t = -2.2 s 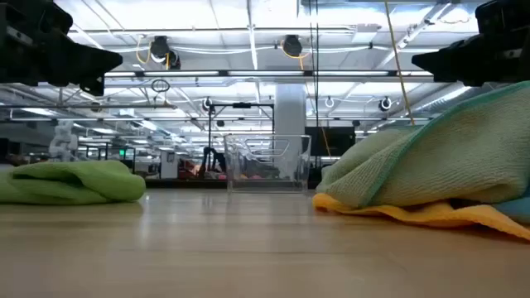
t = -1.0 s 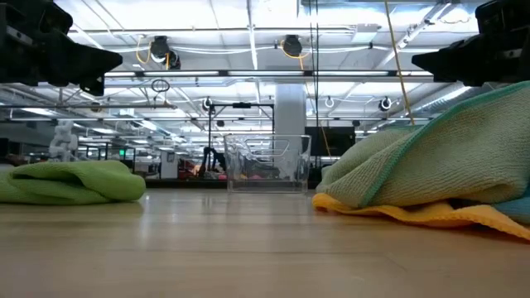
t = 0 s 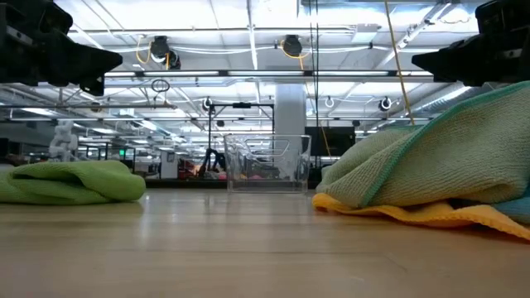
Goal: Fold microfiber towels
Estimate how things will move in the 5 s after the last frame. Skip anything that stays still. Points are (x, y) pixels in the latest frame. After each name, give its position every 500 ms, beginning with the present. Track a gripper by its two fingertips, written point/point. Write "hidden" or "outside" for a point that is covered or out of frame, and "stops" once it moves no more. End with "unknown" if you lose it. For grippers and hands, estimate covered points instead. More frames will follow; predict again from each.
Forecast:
robot's left gripper: (121, 60)/(119, 58) (121, 60)/(119, 58) (125, 59)/(122, 57) (117, 16)/(114, 13) outside outside outside outside (241, 28)/(239, 25) (294, 111)/(291, 118) (319, 162)/(317, 174)
robot's right gripper: (414, 69)/(414, 69) (414, 69)/(414, 69) (414, 69)/(414, 69) (414, 69)/(414, 69) (413, 70)/(413, 70) (412, 68)/(412, 68) (403, 26)/(403, 26) outside outside (351, 7)/(351, 8) (363, 43)/(363, 47)

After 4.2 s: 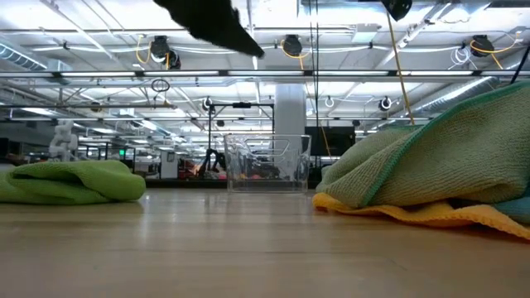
pale green towel with teal trim: (439, 157) (439, 157) (439, 157) (439, 157) (439, 157) (439, 157) (439, 157) (439, 157) (439, 157) (439, 157) (426, 149)
robot's left gripper: (266, 61)/(264, 60) (307, 131)/(305, 143) (328, 174)/(326, 187) (329, 190)/(325, 202) (324, 203)/(324, 204) (319, 153)/(319, 153) (306, 177)/(303, 186) (317, 184)/(309, 201) (317, 191)/(310, 201) (317, 176)/(317, 176) (310, 85)/(310, 85)
robot's right gripper: outside (354, 16)/(353, 20) (369, 49)/(367, 54) (380, 55)/(377, 60) (380, 52)/(377, 58) (374, 75)/(372, 80) (375, 83)/(374, 89) (392, 70)/(389, 77) (394, 70)/(390, 77) (391, 68)/(388, 75) (387, 63)/(382, 71)

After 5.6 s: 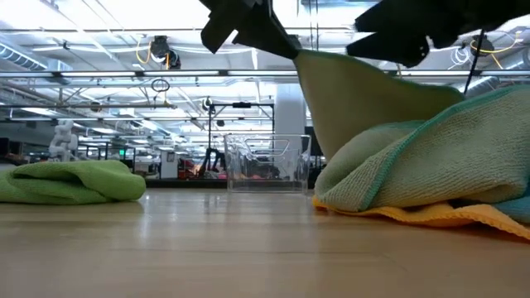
pale green towel with teal trim: (415, 140) (415, 139) (415, 138) (413, 133) (411, 132) (404, 128) (393, 128) (381, 129) (367, 126) (337, 130) (310, 136)
robot's left gripper: (295, 55)/(295, 55) (294, 50)/(294, 50) (299, 47)/(298, 50) (309, 23)/(313, 27) (313, 41)/(312, 45) (313, 38)/(313, 39) (269, 10)/(270, 10) (255, 18)/(255, 18) (243, 7)/(243, 7) (193, 11)/(193, 11) (104, 14)/(103, 14)
robot's right gripper: (347, 28)/(344, 52) (321, 56)/(324, 60) (325, 59)/(325, 59) (329, 38)/(329, 39) (331, 36)/(331, 36) (335, 26)/(334, 29) (381, 47)/(372, 63) (482, 75)/(446, 96) (494, 87)/(487, 90) outside (394, 57)/(388, 63)

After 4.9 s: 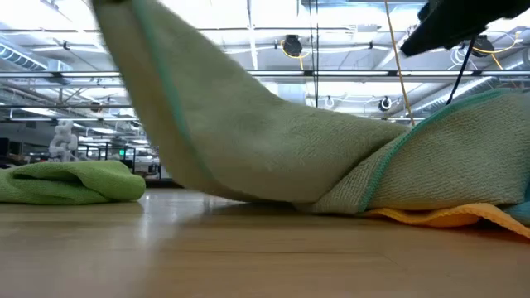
pale green towel with teal trim: (311, 135) (306, 141) (299, 127) (307, 101) (320, 105) (324, 139) (313, 165) (312, 162) (310, 162) (314, 145) (314, 100)
blue towel: (492, 184) (492, 184) (492, 182) (491, 181) (490, 180) (490, 180) (490, 180) (490, 181) (486, 182) (482, 176) (480, 175)
robot's left gripper: (122, 2)/(121, 1) (113, 46)/(112, 46) outside outside (137, 83)/(137, 83) (165, 76)/(165, 76) (192, 70)/(192, 70) (209, 51)/(209, 51) (209, 52)/(209, 52) (207, 37)/(207, 37) outside
robot's right gripper: (407, 48)/(403, 52) (453, 70)/(416, 88) (465, 119)/(437, 124) (425, 1)/(424, 2) outside (420, 35)/(419, 36) (401, 56)/(398, 66) (401, 120)/(381, 113) (384, 167)/(365, 148) (345, 73)/(345, 73) outside

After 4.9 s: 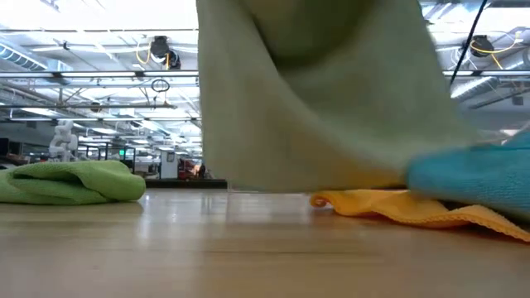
pale green towel with teal trim: (323, 94) (279, 126) (244, 157) (226, 177) (223, 181) (225, 182) (227, 181) (229, 182) (228, 183) (228, 184) (237, 180)
blue towel: (480, 175) (479, 175) (476, 175) (472, 175) (470, 178) (469, 179) (471, 176) stops
robot's left gripper: outside outside (159, 55)/(160, 55) (162, 83)/(162, 83) (169, 86)/(170, 85) (174, 94)/(175, 94) (176, 103)/(176, 103) (177, 105)/(177, 105) stops
robot's right gripper: outside outside (370, 86)/(371, 88) (376, 114)/(377, 120) (402, 153)/(390, 152) (378, 177)/(370, 171) (345, 148)/(345, 147) (363, 149)/(362, 146) (406, 157)/(401, 161) (394, 175)/(389, 182) (354, 169)/(352, 172)

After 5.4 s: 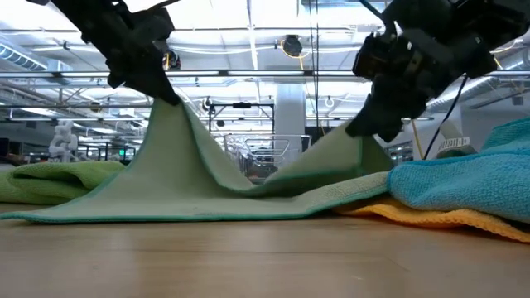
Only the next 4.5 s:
pale green towel with teal trim: (247, 177) (249, 169) (252, 171) (253, 169) (255, 179) (260, 183) (268, 185) (264, 188) stops
robot's left gripper: (176, 104)/(177, 103) (176, 71)/(176, 70) (159, 97)/(158, 96) (110, 106)/(107, 105) (95, 158)/(92, 158) (91, 158)/(62, 156) (173, 74)/(160, 62) (213, 100)/(212, 99) (170, 146)/(168, 152) (152, 157)/(150, 157)
robot's right gripper: (347, 132)/(347, 132) (385, 97)/(385, 97) (408, 102)/(408, 102) (404, 73)/(403, 75) (409, 73)/(408, 76) (409, 74)/(408, 76) (405, 74)/(404, 76) (418, 97)/(417, 99) (445, 113)/(438, 129) (402, 98)/(398, 108)

